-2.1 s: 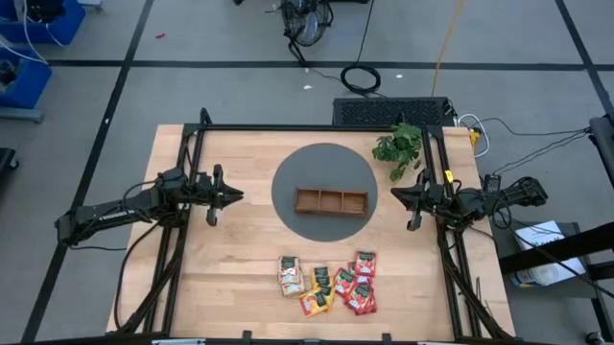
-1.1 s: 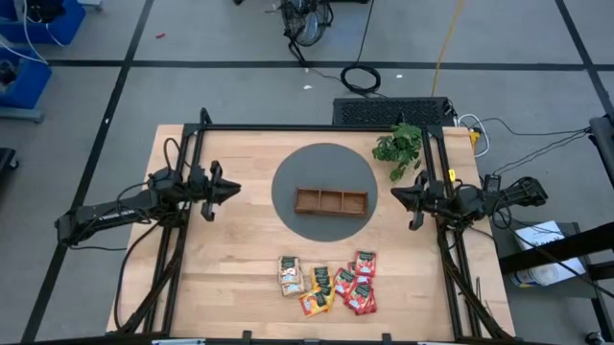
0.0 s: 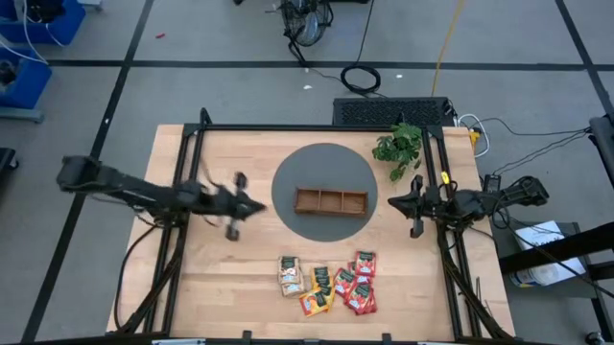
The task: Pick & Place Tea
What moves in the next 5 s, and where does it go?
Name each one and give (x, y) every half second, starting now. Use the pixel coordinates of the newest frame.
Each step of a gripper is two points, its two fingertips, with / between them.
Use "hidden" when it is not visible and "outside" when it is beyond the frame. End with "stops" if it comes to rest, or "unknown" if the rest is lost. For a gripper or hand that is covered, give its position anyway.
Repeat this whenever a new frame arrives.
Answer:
robot's left gripper: (272, 210)/(272, 211) (315, 246)/(315, 247) (342, 271)/(342, 272) (357, 269)/(357, 270) (360, 270)/(360, 271) (359, 270)/(359, 270) (361, 271)/(361, 272) (361, 271)/(361, 271) stops
robot's right gripper: (386, 203)/(386, 203) (381, 220)/(381, 220) (378, 244)/(378, 244) (383, 257)/(383, 256) (376, 252)/(378, 244) (376, 254)/(379, 246) (374, 255)/(377, 248) (370, 259)/(371, 251) (372, 265)/(372, 258) (367, 264)/(368, 257) (365, 257)/(365, 256)

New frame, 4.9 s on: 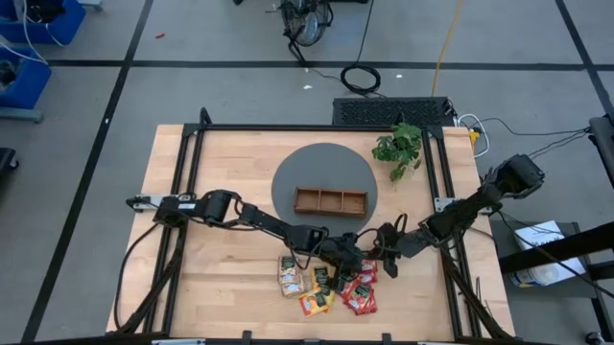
red tea bag: (367, 261) (363, 255) (355, 241) (353, 240) (352, 240) (350, 239) (349, 239) (350, 238) (351, 235) (353, 233) (354, 205)
robot's left gripper: (360, 268)/(359, 271) (350, 254)/(347, 262) (343, 231)/(342, 244) (350, 235)/(348, 250) (349, 240)/(349, 241) (347, 236)/(347, 237) (347, 235)/(347, 235) (347, 234)/(347, 234) (345, 234)/(345, 238) (303, 232)/(302, 239) (291, 227)/(291, 228)
robot's right gripper: (366, 257)/(366, 257) (363, 248)/(363, 248) (358, 243)/(358, 243) (355, 241)/(355, 241) (354, 239)/(354, 239) (354, 241)/(356, 234) (352, 247)/(353, 234) (350, 239)/(350, 236) (351, 239)/(351, 239) (355, 228)/(355, 228) (354, 200)/(354, 200)

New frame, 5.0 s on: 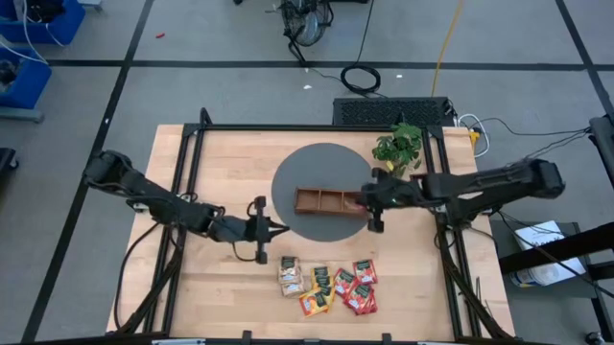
robot's left gripper: (291, 227)/(291, 228) (291, 223)/(291, 226) (292, 224)/(292, 226) (292, 224)/(292, 226) (291, 240)/(290, 243) (312, 264)/(312, 265) (307, 270)/(306, 272) stops
robot's right gripper: (354, 200)/(354, 200) (354, 194)/(354, 194) (354, 196)/(354, 196) (353, 196)/(354, 193) (342, 209)/(342, 201) (336, 261)/(333, 254) (330, 278)/(328, 270) (332, 280)/(330, 271) (330, 283)/(329, 274) stops

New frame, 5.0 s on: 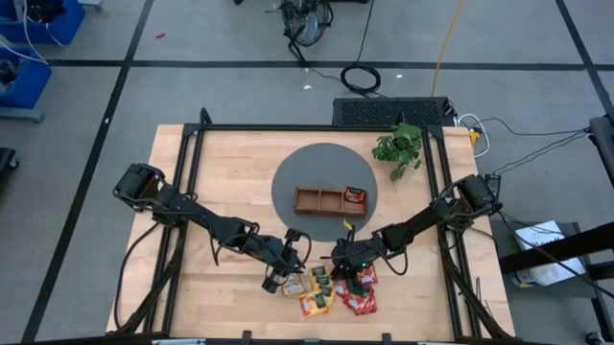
yellow tea bag: (322, 284) (323, 273) (325, 245) (329, 207) (330, 196) stops
robot's left gripper: (306, 268)/(304, 272) (306, 268)/(304, 272) (306, 265)/(305, 269) (303, 266)/(302, 270) (301, 269)/(300, 273) (301, 269)/(300, 273) (301, 269)/(299, 273) (302, 268)/(300, 272) (299, 264)/(298, 268) (282, 281)/(281, 285) (273, 272)/(273, 276)
robot's right gripper: (329, 279)/(329, 278) (327, 273)/(327, 273) (335, 245)/(335, 245) (336, 199)/(336, 199) (337, 188)/(337, 188) (338, 188)/(338, 188) (338, 190)/(338, 190) (339, 190)/(340, 186) (329, 217)/(330, 208) (313, 254)/(311, 247) (303, 266)/(300, 257)

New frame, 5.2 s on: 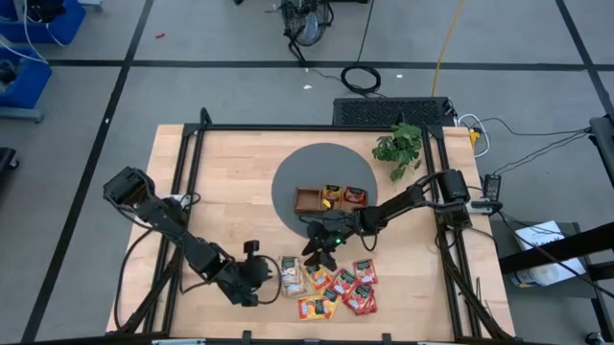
beige tea bag: (289, 267) (289, 267) (290, 267) (290, 267) (291, 268) (292, 269) (296, 267) (303, 245) (310, 225) stops
robot's left gripper: (273, 273)/(273, 277) (278, 271)/(278, 275) (281, 272)/(280, 276) (282, 272)/(281, 276) (283, 269)/(283, 273) (283, 269)/(283, 273) (283, 269)/(283, 273) (283, 269)/(282, 273) (282, 269)/(282, 274) (285, 277)/(285, 281) (290, 283)/(289, 287)
robot's right gripper: (302, 265)/(300, 256) (302, 263)/(301, 255) (301, 261)/(301, 252) (302, 267)/(302, 260) (303, 265)/(302, 257) (302, 267)/(302, 258) (299, 261)/(299, 261) (304, 233)/(304, 233) (305, 190)/(305, 190) (315, 243)/(315, 243) (317, 285)/(314, 279)

